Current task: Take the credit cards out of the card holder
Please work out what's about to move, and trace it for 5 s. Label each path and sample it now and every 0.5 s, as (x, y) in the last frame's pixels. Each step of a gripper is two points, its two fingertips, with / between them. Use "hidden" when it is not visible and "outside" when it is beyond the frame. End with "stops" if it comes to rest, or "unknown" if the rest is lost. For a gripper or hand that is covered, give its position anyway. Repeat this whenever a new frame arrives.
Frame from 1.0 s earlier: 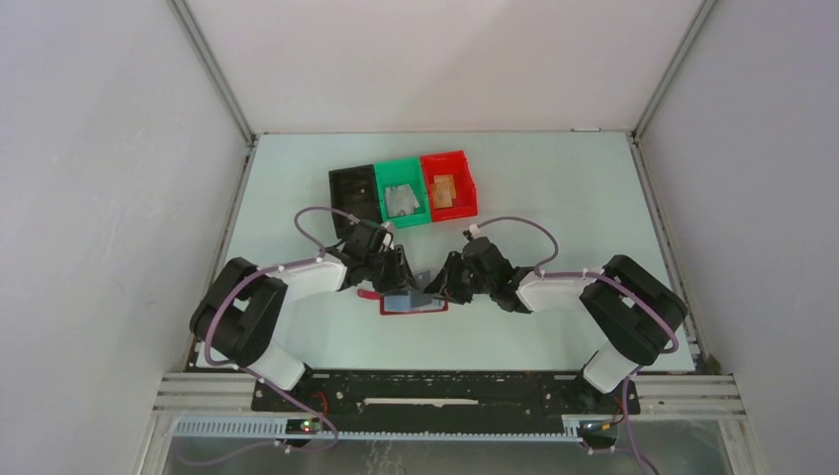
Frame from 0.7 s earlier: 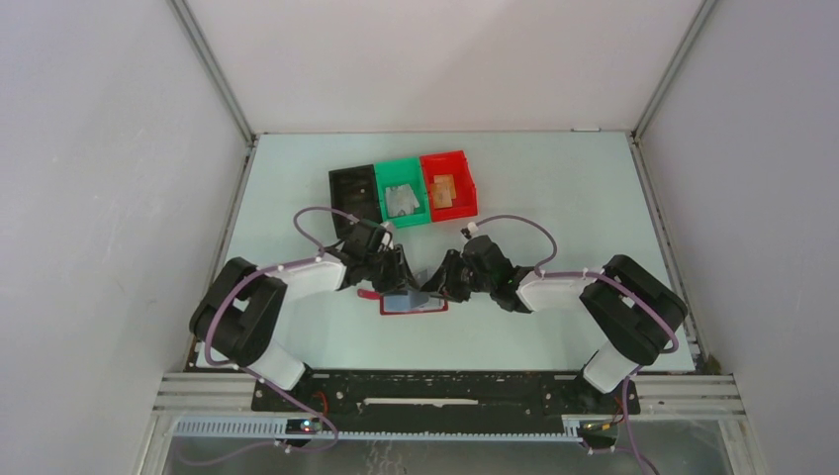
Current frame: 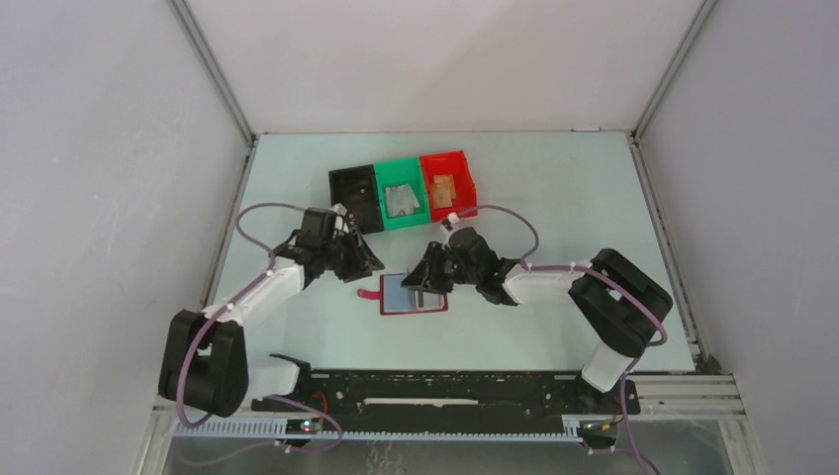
robot's left gripper: (373, 272)/(382, 266) (377, 271)/(386, 266) (393, 288)/(401, 283) (390, 291)/(398, 286) (391, 288)/(398, 283) (389, 289)/(396, 284) (394, 287)/(399, 284) (394, 287)/(398, 284) (393, 287)/(397, 284) (392, 289)/(398, 286) (402, 295)/(408, 292)
robot's right gripper: (403, 283)/(409, 286) (405, 285)/(410, 287) (416, 289)/(420, 291) (410, 286)/(415, 288) (409, 283)/(415, 287) (409, 284)/(415, 286) (414, 285)/(417, 287) (419, 287)/(419, 287) (429, 288)/(429, 288) stops

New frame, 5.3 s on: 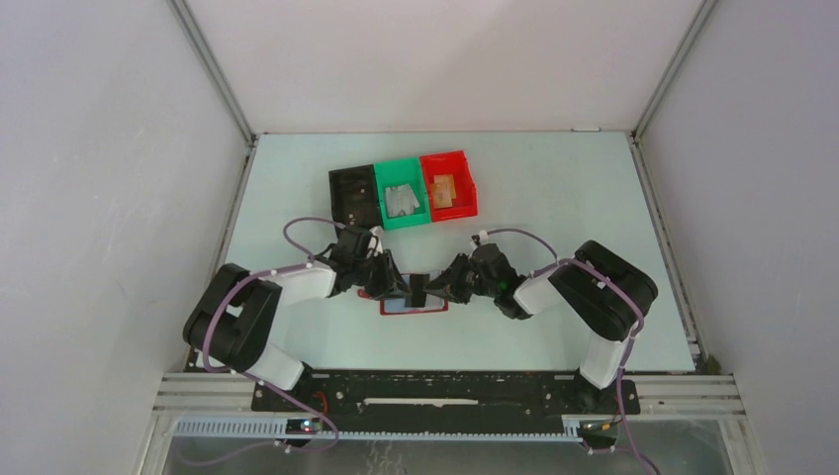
black credit card: (417, 290) (421, 283) (418, 278) (412, 274) (387, 249) (350, 211) (346, 195) (352, 202) (356, 208) stops
robot's left gripper: (405, 294)/(410, 292) (401, 292)/(409, 289) (395, 282)/(408, 276) (405, 276)/(408, 274) (398, 264)/(398, 264) (344, 192)/(344, 192) (343, 180)/(343, 180) (346, 195)/(349, 195) (362, 193)/(369, 193) (342, 189)/(351, 188) (332, 242)/(341, 241)
robot's right gripper: (426, 286)/(427, 287) (428, 286)/(428, 286) (427, 275)/(427, 275) (416, 271)/(416, 271) (420, 267)/(430, 278) (455, 261)/(474, 272) (465, 270)/(485, 282) (470, 275)/(492, 287) (478, 275)/(502, 287) (521, 237)/(555, 249) (546, 236)/(583, 251)

